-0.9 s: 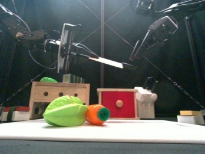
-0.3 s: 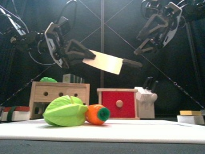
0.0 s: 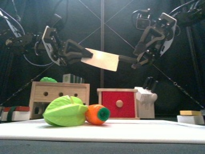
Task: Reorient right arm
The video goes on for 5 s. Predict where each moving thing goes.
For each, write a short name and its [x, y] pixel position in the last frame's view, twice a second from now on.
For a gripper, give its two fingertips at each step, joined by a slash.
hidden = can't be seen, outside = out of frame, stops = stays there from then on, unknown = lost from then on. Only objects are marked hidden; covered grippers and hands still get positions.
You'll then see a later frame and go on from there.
toy cleaver with black handle: [104, 59] [103, 60] [95, 59] [83, 57] [70, 54] [66, 60] [64, 62] [64, 61] stops
green toy star fruit: [65, 111] [65, 111] [65, 111] [65, 111] [65, 111] [65, 111] [64, 111] [61, 111] stops
orange toy carrot: [97, 114] [97, 114] [97, 114] [97, 114] [97, 114] [100, 114] [103, 115] [105, 115] [107, 115] [116, 111] [124, 104]
robot's left gripper: [86, 53]/[85, 49] [83, 53]/[81, 49] [74, 58]/[72, 55] [61, 49]/[59, 45] [56, 44]/[53, 40] [54, 51]/[51, 47] [53, 52]/[52, 48] [51, 52]/[49, 48] [51, 52]/[49, 48] [50, 52]/[49, 49] [50, 53]/[49, 50]
robot's right gripper: [137, 48]/[134, 62] [135, 53]/[133, 66] [139, 55]/[137, 69] [106, 60]/[112, 80] [91, 83]/[104, 100] [95, 81]/[108, 92] [96, 82]/[109, 94] [92, 96]/[107, 104] [101, 106]/[114, 110] [111, 108]/[121, 110] [119, 98]/[135, 103]

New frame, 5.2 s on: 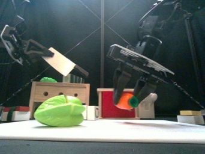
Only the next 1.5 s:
orange toy carrot: [126, 101] [126, 110] [123, 113] [120, 114]
robot's right gripper: [114, 93]/[132, 101] [117, 102]/[136, 110] [113, 103]/[137, 113] [111, 101]/[137, 112]

